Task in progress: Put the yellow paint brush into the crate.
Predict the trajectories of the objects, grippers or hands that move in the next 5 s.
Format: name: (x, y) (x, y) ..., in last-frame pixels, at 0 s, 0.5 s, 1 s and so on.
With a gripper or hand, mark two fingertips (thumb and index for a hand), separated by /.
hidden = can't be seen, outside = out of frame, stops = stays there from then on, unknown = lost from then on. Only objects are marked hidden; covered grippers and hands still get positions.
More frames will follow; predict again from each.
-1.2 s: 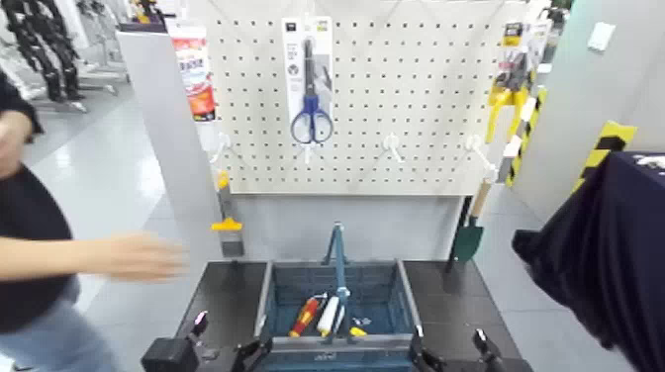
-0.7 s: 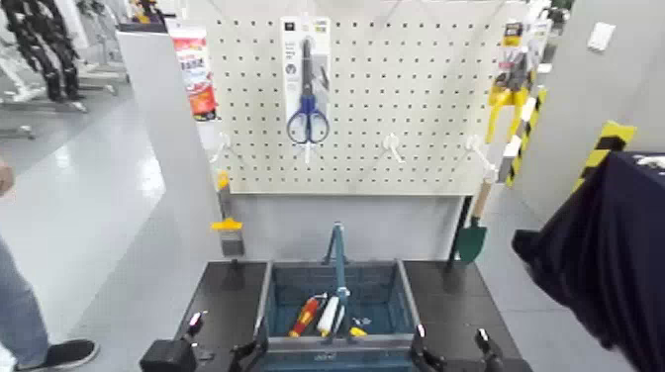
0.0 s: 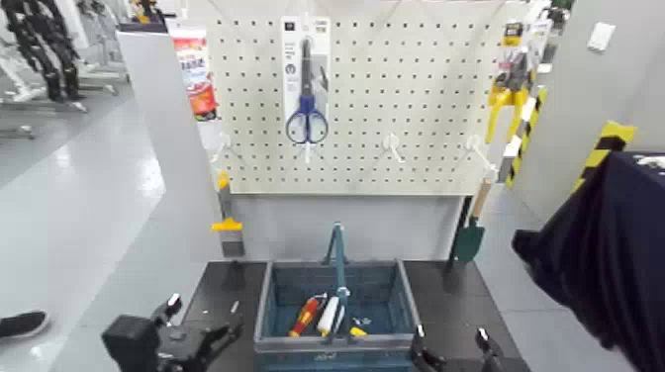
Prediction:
robot's left gripper: (180, 302)/(239, 309) (156, 273)/(210, 283) (158, 248)/(206, 262) (168, 226)/(211, 244) (175, 213)/(212, 232) (187, 203)/(221, 223) (197, 194)/(230, 214) (204, 188)/(235, 206) (223, 192)/(236, 199) (230, 195)/(234, 197) (237, 191)/(241, 193)
robot's right gripper: (418, 335)/(479, 336) (416, 335)/(477, 335) (414, 334)/(475, 335) (413, 334)/(473, 334) (410, 333)/(470, 333) (406, 333)/(465, 332) stops

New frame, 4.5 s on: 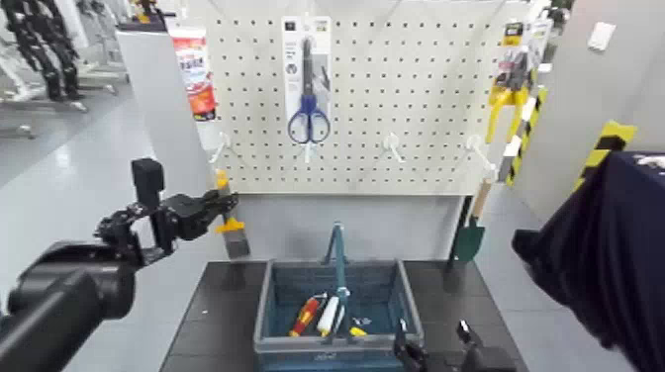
yellow and grey paint brush: (230, 216) (235, 213) (240, 209) (247, 202) (259, 197) (279, 229) (303, 262) (317, 287) (309, 290) (300, 294) (297, 295)
human hand on the right: outside outside (7, 76)/(15, 67) outside outside (24, 12)/(35, 11) outside outside outside outside outside
robot's left gripper: (230, 195)/(234, 197) (237, 191)/(241, 193) (240, 186)/(244, 189) (242, 179)/(246, 181) (254, 173)/(258, 174) (266, 200)/(270, 201) (293, 236)/(297, 236) (305, 259)/(310, 258) (302, 271)/(328, 263) (267, 252)/(302, 245) (249, 236)/(289, 233)

